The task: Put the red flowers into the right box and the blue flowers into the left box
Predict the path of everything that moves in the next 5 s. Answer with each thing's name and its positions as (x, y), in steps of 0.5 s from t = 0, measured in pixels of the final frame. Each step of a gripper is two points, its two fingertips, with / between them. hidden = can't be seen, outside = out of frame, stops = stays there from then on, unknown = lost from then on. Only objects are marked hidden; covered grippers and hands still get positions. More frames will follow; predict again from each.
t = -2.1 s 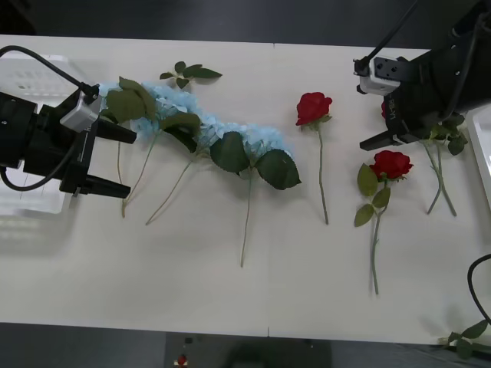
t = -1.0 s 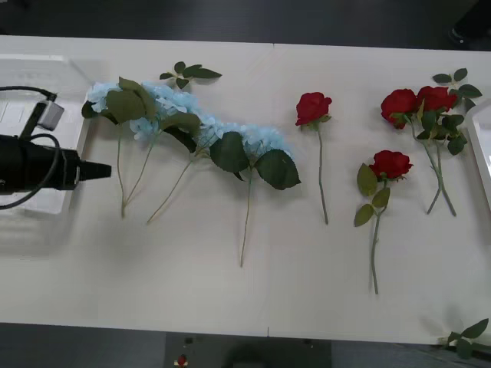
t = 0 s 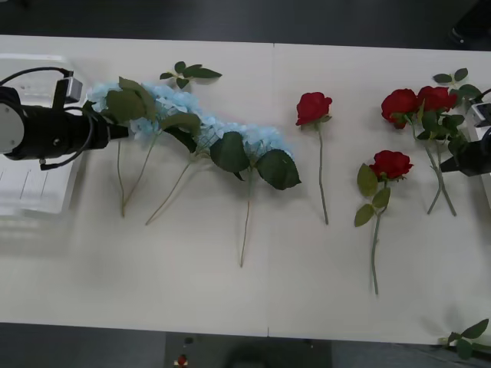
blue hydrangea: (117, 121) (117, 121) (117, 121) (116, 121) (116, 121) (99, 106) (53, 71) (6, 37) hidden hidden (2, 77)
red rose: (440, 129) (437, 129) (435, 129) (430, 129) (423, 128) (423, 127) hidden hidden hidden hidden hidden
red rose: (411, 127) (405, 127) (400, 128) stops
robot's left gripper: (126, 132)/(94, 136) (146, 133)/(115, 136) (143, 141)/(111, 141) (131, 148)/(114, 147) (123, 147)/(122, 147) (103, 133)/(103, 133) (4, 87)/(3, 87) outside outside outside outside
robot's right gripper: (445, 168)/(485, 160) (427, 161)/(465, 157) (406, 157)/(442, 154) (411, 157)/(429, 157) (419, 157)/(419, 157) (445, 147)/(446, 147) outside outside outside outside outside

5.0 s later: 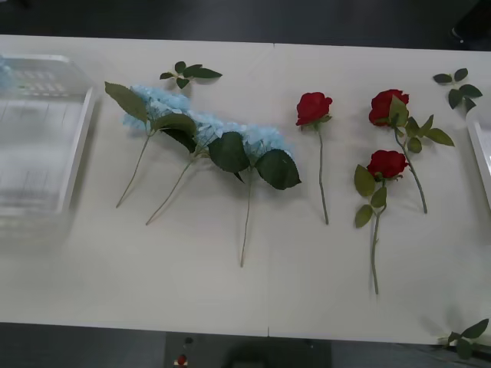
blue hydrangea: (2, 77) (19, 110) stops
red rose: (397, 128) (397, 128) (397, 128) (397, 128) (396, 128) (396, 128) (400, 127) (408, 127) (417, 127) (482, 14) hidden
robot's left gripper: outside outside (17, 111)/outside (101, 113)/(53, 120) (110, 118)/(69, 144) (98, 133)/(60, 107) (155, 131)/(122, 109) (170, 150)/(139, 129) (164, 150)/(132, 132) (162, 152)/(130, 135) (156, 153)/(124, 137)
robot's right gripper: outside outside (476, 117)/outside (433, 133)/(468, 140) (389, 146)/(421, 150) (389, 156)/(421, 157) (396, 155)/(421, 156) (408, 156)/(408, 156) (421, 144)/(422, 144) outside outside

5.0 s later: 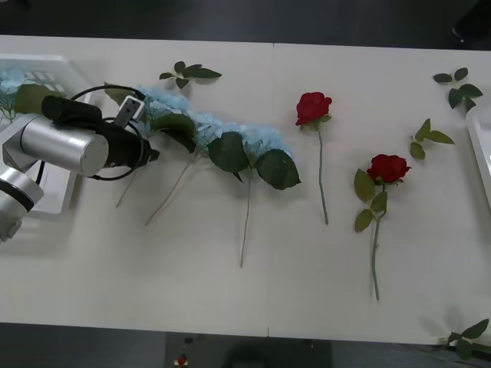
blue hydrangea: (151, 123) (148, 121) (143, 120) (110, 95) (37, 60) hidden hidden (1, 61) (5, 107) stops
red rose: (380, 200) (380, 200) (380, 200) (380, 200) (380, 200) (380, 200) (380, 200) (380, 200) (384, 197) (392, 193) (447, 110)
robot's left gripper: (156, 153)/(124, 137) (145, 148)/(135, 143) (140, 146)/(140, 145) (116, 132)/(115, 132) outside outside outside outside outside outside (63, 144)/(32, 131)
robot's right gripper: outside outside outside outside outside (453, 154)/outside (396, 189)/(435, 201) (360, 229)/(397, 235) (360, 222)/(383, 227) (376, 218)/(377, 218) (473, 157)/(474, 157)

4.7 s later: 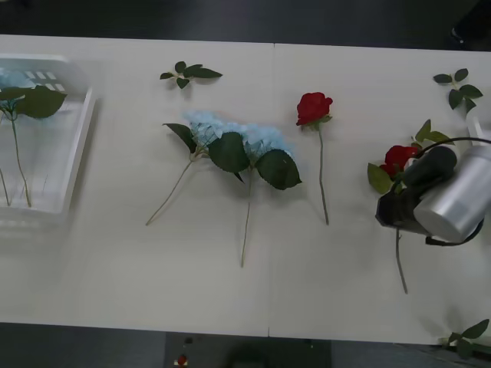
blue hydrangea: (199, 146) (199, 146) (199, 146) (199, 146) (199, 146) (199, 146) (199, 146) (198, 146) (194, 145) (164, 127) (98, 92)
red rose: (395, 192) (482, 55) hidden hidden hidden hidden hidden hidden hidden hidden hidden
robot's left gripper: outside (105, 166)/(77, 147) (170, 183)/(139, 162) (199, 178)/(165, 164) (208, 164)/(175, 152) (206, 171)/(173, 158) (201, 177)/(168, 163) (192, 175)/(165, 163) (179, 169)/(178, 169) (167, 171)/(167, 171) (70, 130)/(70, 130)
robot's right gripper: (399, 218)/(399, 219) outside outside outside outside outside outside (367, 129)/(405, 138) (306, 150)/(338, 160) (300, 156)/(334, 164) (317, 165)/(326, 166)

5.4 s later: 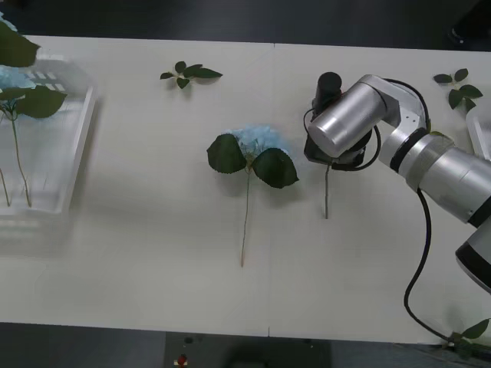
blue hydrangea: (21, 111) (21, 111) (21, 111) (30, 109) (34, 108) stops
blue hydrangea: (9, 44) hidden (5, 98) (9, 102) stops
red rose: (331, 129) (461, 21) hidden hidden hidden hidden (488, 164) (488, 164) (488, 164) hidden hidden
robot's left gripper: outside outside outside (5, 153)/(5, 153) (15, 149)/outside (26, 155)/outside outside (79, 132)/(31, 146) (197, 145)/(151, 149) (245, 180)/(204, 179) (261, 188)/(223, 185)
robot's right gripper: (329, 159)/(329, 159) (476, 64)/(477, 64) outside outside outside outside outside outside (441, 150)/(436, 117) (398, 195)/(394, 164) (398, 197)/(394, 167)

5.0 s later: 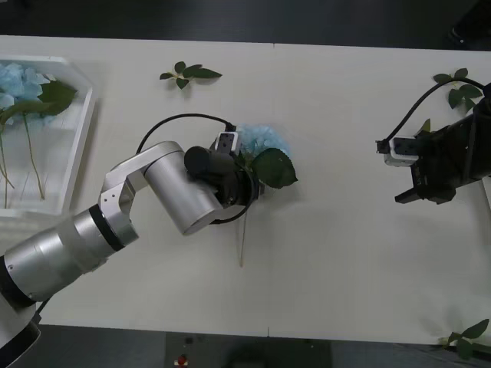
blue hydrangea: (251, 163) (255, 158) (243, 156) (227, 158) (197, 139) (112, 90) (2, 52) hidden (7, 94) (9, 99) (11, 101)
robot's left gripper: (261, 187)/(223, 183) (258, 168)/(222, 165) (245, 169)/(233, 168) (238, 169)/(237, 169) (198, 169)/(197, 169) (101, 86)/(100, 86) outside outside outside outside outside

